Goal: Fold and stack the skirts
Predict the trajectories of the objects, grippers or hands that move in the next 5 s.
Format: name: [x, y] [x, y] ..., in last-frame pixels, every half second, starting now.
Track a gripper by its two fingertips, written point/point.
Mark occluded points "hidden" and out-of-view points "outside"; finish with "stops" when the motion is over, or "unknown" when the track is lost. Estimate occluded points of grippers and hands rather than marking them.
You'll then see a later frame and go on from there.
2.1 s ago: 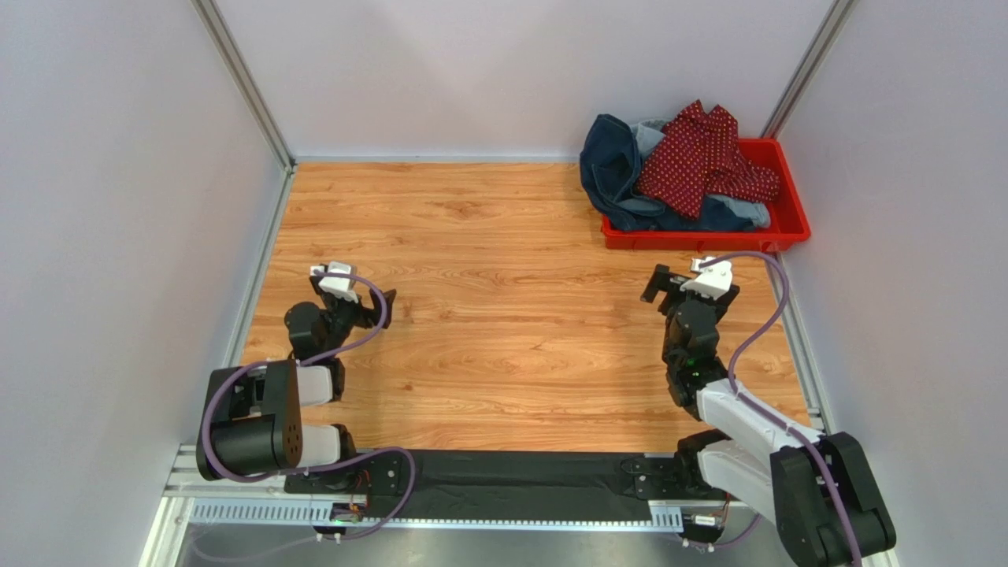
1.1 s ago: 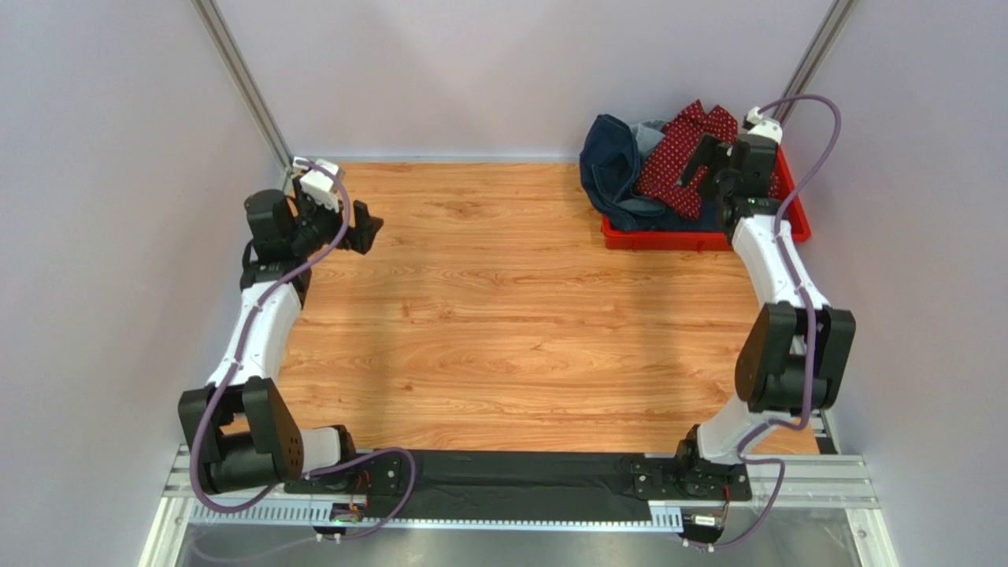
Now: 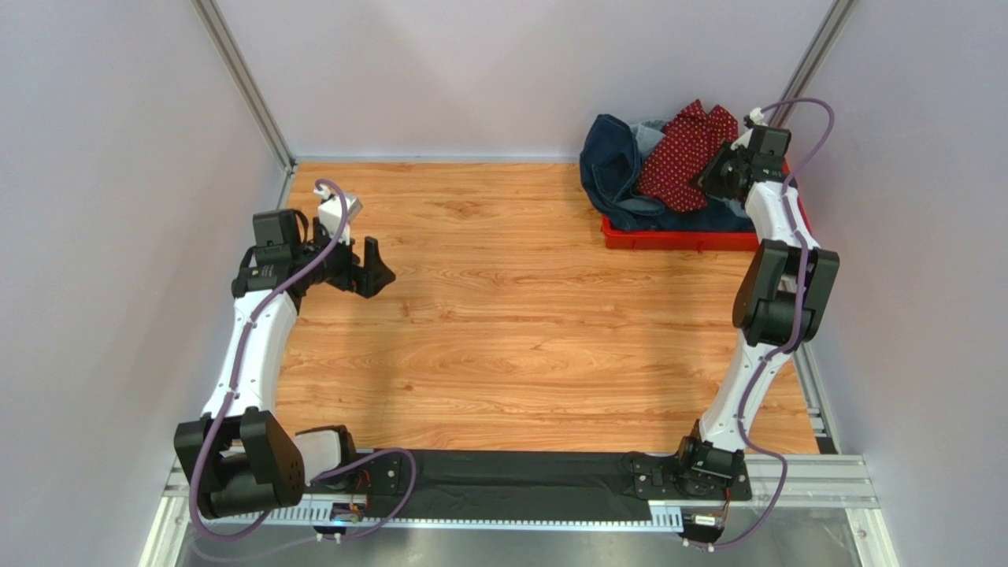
red polka-dot skirt: [701, 159] [710, 161] [577, 181] [425, 253] [433, 300] [438, 302] [443, 296] [454, 281] [474, 165] [479, 258] [482, 289]
left gripper: [372, 238]/[395, 277] [369, 235]/[392, 276] [356, 221]/[371, 265] [358, 215]/[364, 264] [409, 200]/[416, 244] [473, 176]/[467, 217] [469, 183]/[463, 212] [452, 184]/[447, 192] [402, 152]/[398, 161] [397, 268]/[396, 293] [404, 293]/[398, 330]
right gripper: [696, 183]/[704, 191] [691, 117]/[699, 128] [566, 85]/[574, 97] [518, 182]/[525, 189] [538, 285]/[547, 288] [557, 305]/[566, 308] [561, 286]/[570, 289] [568, 245]/[576, 248] [570, 142]/[576, 153] [536, 282]/[559, 307] [549, 319]/[567, 360]

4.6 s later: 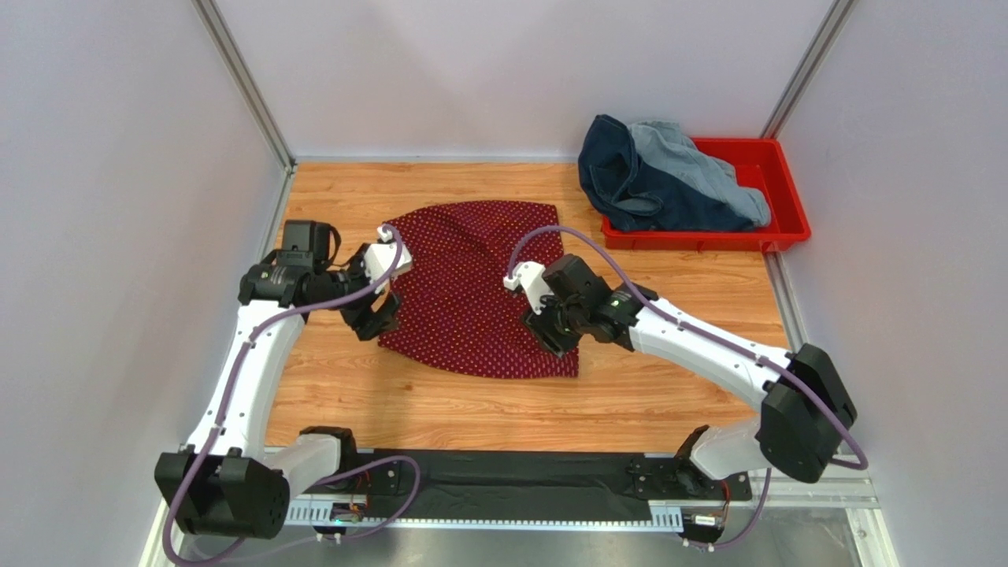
red polka-dot skirt: [480, 288] [483, 289] [482, 291] [473, 299] [466, 306] [466, 306] [465, 307] [466, 319] [470, 330] [468, 308] [471, 288]
left gripper: [394, 298]/[394, 328] [408, 291]/[400, 331] [403, 313]/[394, 338] [395, 325]/[382, 351] [396, 317]/[390, 368] [394, 325]/[408, 382] [392, 348]/[398, 377] [383, 369]/[384, 378] [378, 348]/[376, 357] [377, 274]/[371, 282] [371, 250]/[365, 258]
right gripper: [526, 323]/[556, 354] [558, 318]/[571, 363] [572, 341]/[578, 371] [572, 333]/[577, 365] [568, 321]/[569, 371] [560, 354]/[554, 396] [552, 370]/[551, 399] [556, 388]/[560, 398] [561, 356]/[567, 365] [552, 279]/[562, 287] [553, 251]/[562, 260]

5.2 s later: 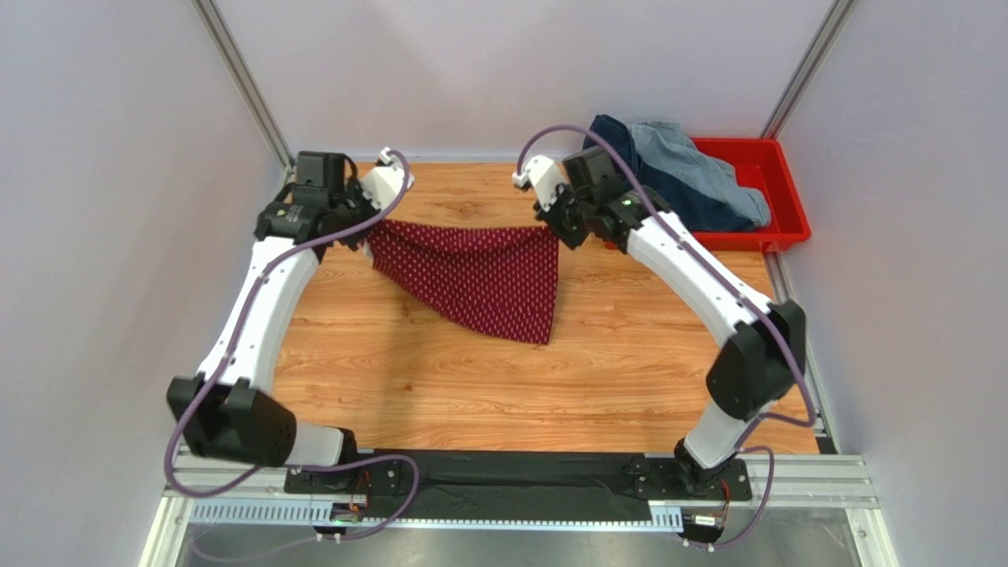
red polka-dot skirt: [477, 276] [465, 219] [493, 267] [499, 279] [487, 267] [487, 290] [488, 309] [485, 314] stops
left gripper: [370, 232]/[365, 241] [347, 202]/[342, 211] [373, 226]/[367, 234] [388, 228]/[382, 235] [389, 213]/[383, 221] [394, 262]/[387, 270] [392, 317]/[384, 325] [392, 290]/[385, 298] [389, 344]/[379, 352] [410, 344]/[373, 368] [418, 322]/[389, 351]
right gripper: [554, 230]/[562, 239] [614, 163]/[620, 174] [572, 150]/[580, 159] [544, 155]/[552, 164] [548, 174]/[556, 184] [561, 232]/[569, 243] [574, 306]/[583, 316] [564, 280]/[573, 293] [568, 326]/[589, 354] [559, 322]/[583, 364] [552, 319]/[570, 356]

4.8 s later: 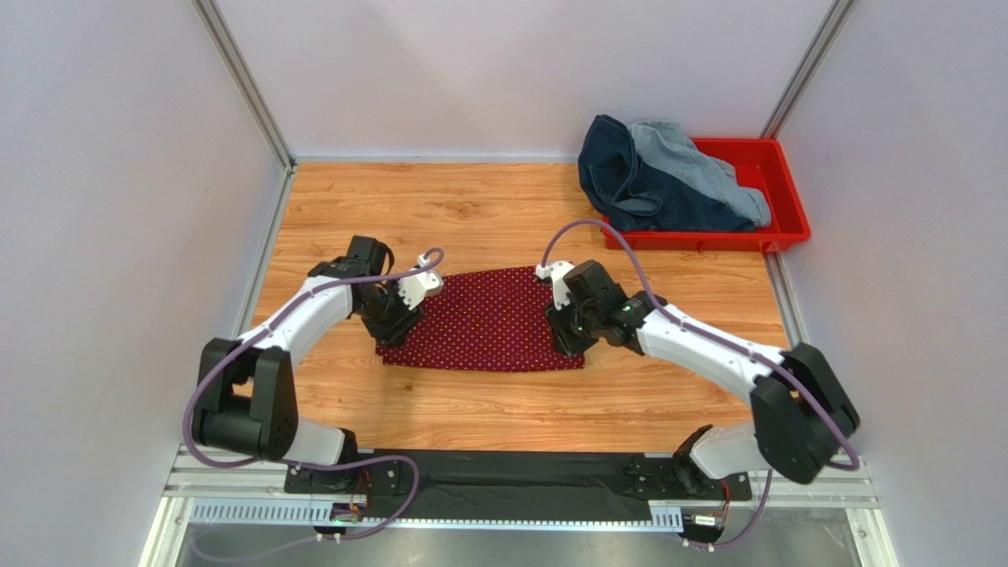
red polka-dot skirt: [485, 321] [485, 321] [484, 321] [484, 318] [476, 283] [477, 282] [478, 284] [481, 295] stops
left gripper: [419, 318]/[389, 348] [416, 329]/[389, 356] [411, 252]/[394, 293] [419, 247]/[403, 290] [407, 265]/[388, 309] [403, 292]/[384, 327] [410, 289]/[393, 327] [426, 328]/[411, 365] [422, 331]/[416, 374] [426, 335]/[418, 386] [429, 338]/[419, 392]
right gripper: [551, 317]/[569, 354] [554, 326]/[573, 361] [556, 301]/[569, 348] [573, 338]/[581, 350] [557, 239]/[565, 247] [501, 296]/[525, 322] [473, 315]/[499, 331] [502, 303]/[518, 313] [513, 336]/[515, 370] [497, 370]/[504, 410] [488, 379]/[499, 412]

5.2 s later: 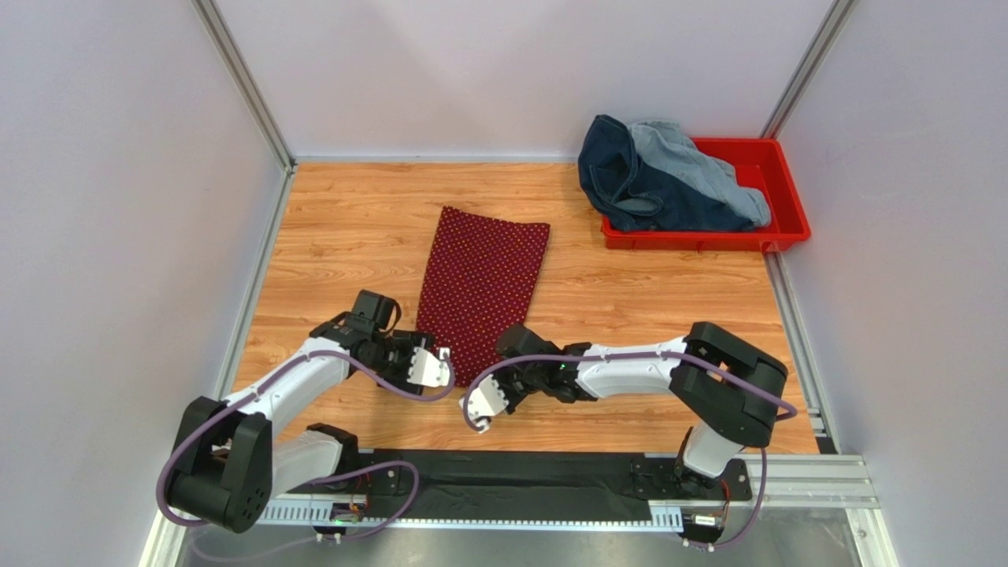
red polka-dot skirt: [479, 298] [485, 296] [487, 288] [487, 283] [486, 284] [484, 290] [482, 324] [482, 313] [487, 298] [493, 290] [494, 284]
left gripper: [430, 337]/[419, 392] [433, 317]/[424, 375] [447, 289]/[441, 362] [469, 300]/[469, 368] [471, 320]/[468, 379] [456, 350]/[453, 361] [440, 352]/[433, 361] [453, 293]/[447, 301] [455, 259]/[449, 282] [453, 234]/[445, 278] [459, 243]/[446, 283]
right gripper: [487, 380]/[498, 409] [504, 362]/[510, 372] [507, 329]/[517, 335] [512, 318]/[521, 324] [512, 319]/[522, 325] [517, 326]/[526, 333] [521, 336]/[531, 343] [522, 286]/[531, 292] [528, 273]/[538, 280] [532, 268]/[542, 274] [531, 245]/[537, 260]

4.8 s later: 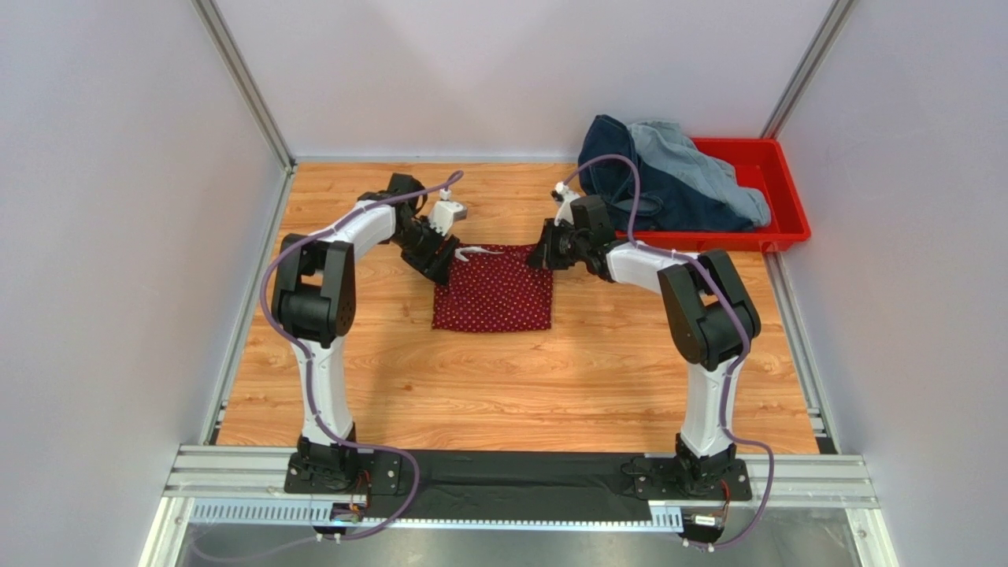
red polka-dot skirt: [493, 288] [496, 277] [498, 269] [498, 269] [496, 269] [493, 313] [494, 330] [491, 325] [488, 319] stops
left gripper: [457, 243]/[446, 283] [462, 244]/[446, 283] [463, 248]/[446, 287] [467, 266]/[451, 307] [462, 296]/[450, 314] [449, 330]/[431, 358] [458, 306]/[439, 339] [469, 294]/[451, 327] [479, 278]/[460, 312] [486, 259]/[468, 294] [464, 227]/[453, 269]
right gripper: [529, 260]/[539, 266] [535, 221]/[534, 249] [541, 202]/[538, 246] [546, 228]/[552, 274] [549, 275]/[557, 296] [548, 310]/[555, 352] [539, 279]/[536, 330] [535, 265]/[529, 316] [535, 256]/[531, 305] [532, 240]/[534, 287] [534, 224]/[538, 271]

